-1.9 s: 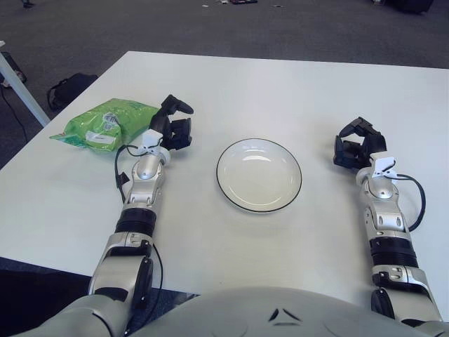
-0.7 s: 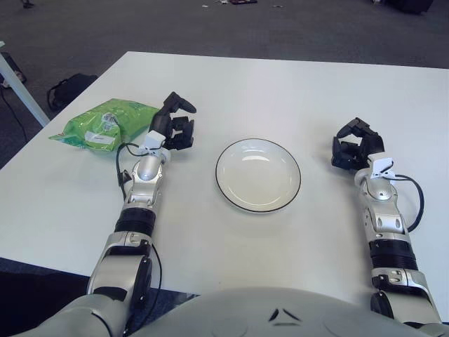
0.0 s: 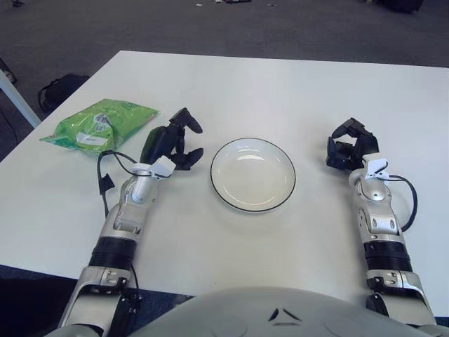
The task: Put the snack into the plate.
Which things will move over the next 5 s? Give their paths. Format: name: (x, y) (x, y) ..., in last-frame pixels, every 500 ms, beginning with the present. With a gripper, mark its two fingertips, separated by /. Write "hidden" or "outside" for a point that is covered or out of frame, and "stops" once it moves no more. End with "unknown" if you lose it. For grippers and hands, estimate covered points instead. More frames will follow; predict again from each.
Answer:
green chip bag: (98, 126) (98, 126) (98, 126) (98, 126) (97, 126) (94, 125) (88, 125) (82, 125) (79, 127) (87, 126) (99, 124)
left gripper: (203, 149)/(201, 132) (193, 139)/(187, 121) (179, 128)/(169, 109) (165, 116)/(151, 97) (151, 108)/(134, 88) (139, 112)/(118, 88) (130, 117)/(104, 92) (125, 121)/(96, 98) (123, 123)/(94, 99) (130, 117)/(105, 96) (138, 107)/(123, 99)

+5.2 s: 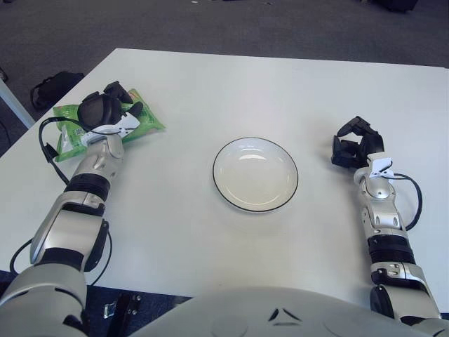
green chip bag: (105, 124) (129, 131) (142, 139) (149, 143) stops
left gripper: (140, 103)/(131, 101) (150, 107)/(153, 112) (162, 112)/(165, 116) (171, 117)/(174, 115) (163, 127)/(161, 98) (150, 121)/(145, 71) (146, 127)/(146, 68) (145, 140)/(162, 79) (145, 145)/(176, 87) (143, 144)/(182, 89) (141, 148)/(183, 100)

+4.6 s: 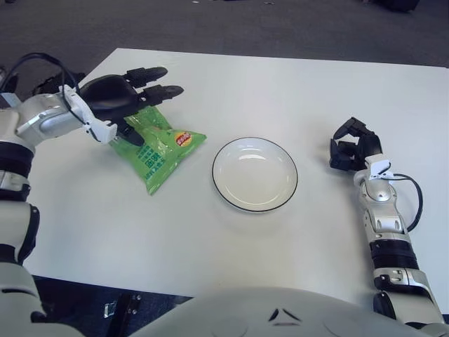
green chip bag: (149, 143) (149, 142) (149, 142) (149, 140) (152, 134) (155, 127) (162, 112) (179, 93) (204, 84) (233, 107) (248, 138)
left gripper: (142, 143)/(183, 90) (141, 150)/(182, 103) (140, 156)/(182, 115) (140, 160)/(181, 125) (146, 151)/(178, 121) (152, 142)/(176, 117) (159, 125)/(178, 99) (172, 108)/(192, 76) (193, 103)/(213, 65) (219, 126)/(244, 87) (234, 151)/(266, 122)

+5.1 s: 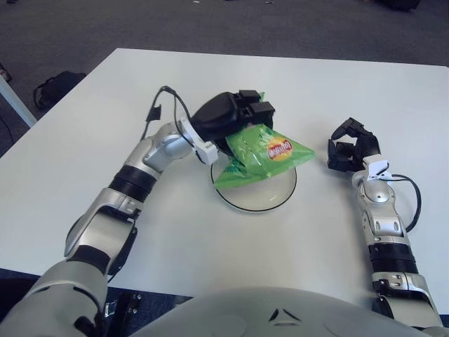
green chip bag: (251, 143) (254, 154) (256, 159) (254, 162) (253, 165) stops
left gripper: (236, 154)/(270, 127) (241, 165)/(276, 143) (243, 173)/(281, 152) (241, 181)/(288, 150) (239, 188)/(295, 147) (234, 190)/(297, 142) (231, 178)/(295, 122) (221, 164)/(282, 101) (203, 124)/(235, 70) (190, 107)/(208, 61) (179, 99)/(191, 61)
right gripper: (330, 140)/(331, 138) (327, 140)/(329, 138) (325, 141)/(328, 140) (324, 141)/(327, 140) (323, 142)/(326, 140) (323, 141)/(325, 140) (319, 141)/(323, 139) (317, 141)/(320, 138) stops

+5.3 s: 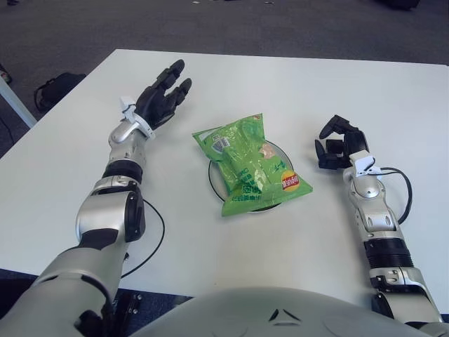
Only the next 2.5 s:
left gripper: (174, 97)/(182, 62) (174, 98)/(182, 77) (177, 106)/(186, 96) (184, 112)/(190, 108) (191, 119)/(194, 112) (194, 121)/(198, 114)
right gripper: (316, 140)/(320, 138) (316, 140)/(320, 138) (316, 140)/(320, 138) (317, 141)/(320, 139) (320, 142)/(323, 140) (327, 142)/(330, 141)

